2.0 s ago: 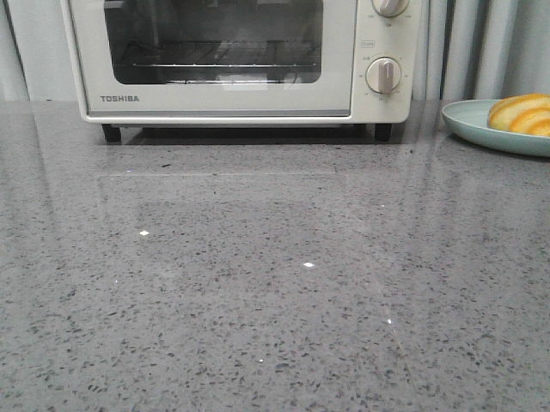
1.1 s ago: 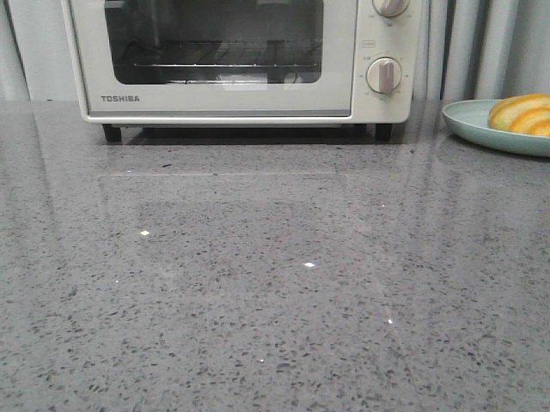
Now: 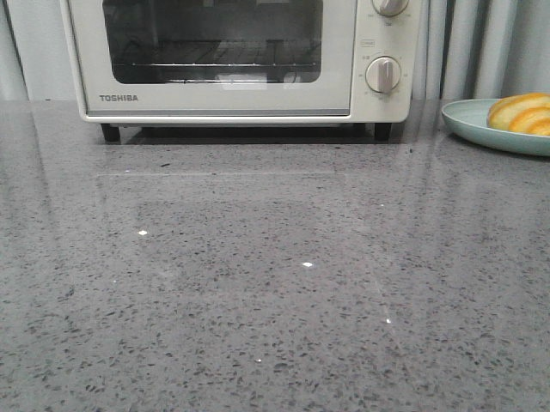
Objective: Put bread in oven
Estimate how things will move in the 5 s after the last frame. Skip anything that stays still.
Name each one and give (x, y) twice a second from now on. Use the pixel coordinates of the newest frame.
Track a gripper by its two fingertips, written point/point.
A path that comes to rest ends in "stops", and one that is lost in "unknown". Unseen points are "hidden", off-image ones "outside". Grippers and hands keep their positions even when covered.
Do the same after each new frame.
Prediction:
toaster oven door with glass window: (215, 55) (215, 55) (215, 55) (214, 55) (213, 56) (212, 57) (201, 107) (196, 130) (195, 143) (194, 148) (194, 148)
left gripper: outside outside outside outside outside outside (167, 161)/(176, 142) (160, 143)/(169, 126) (130, 49)/(139, 40) outside outside

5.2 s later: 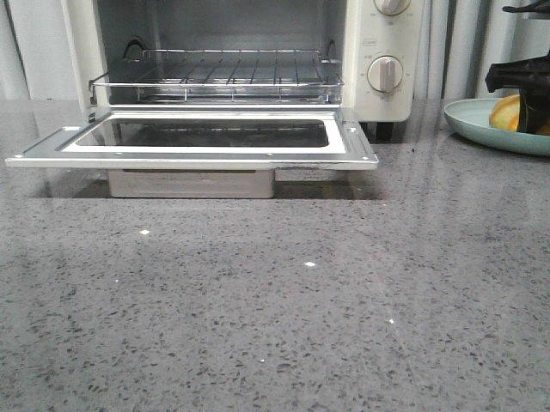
golden croissant: (527, 115) (533, 47) hidden hidden (199, 22) (224, 37) (249, 51) stops
right gripper: (526, 133)/(541, 120) outside outside outside (230, 52)/(244, 39) (235, 58)/(274, 42) (240, 64)/(304, 45) outside outside outside outside

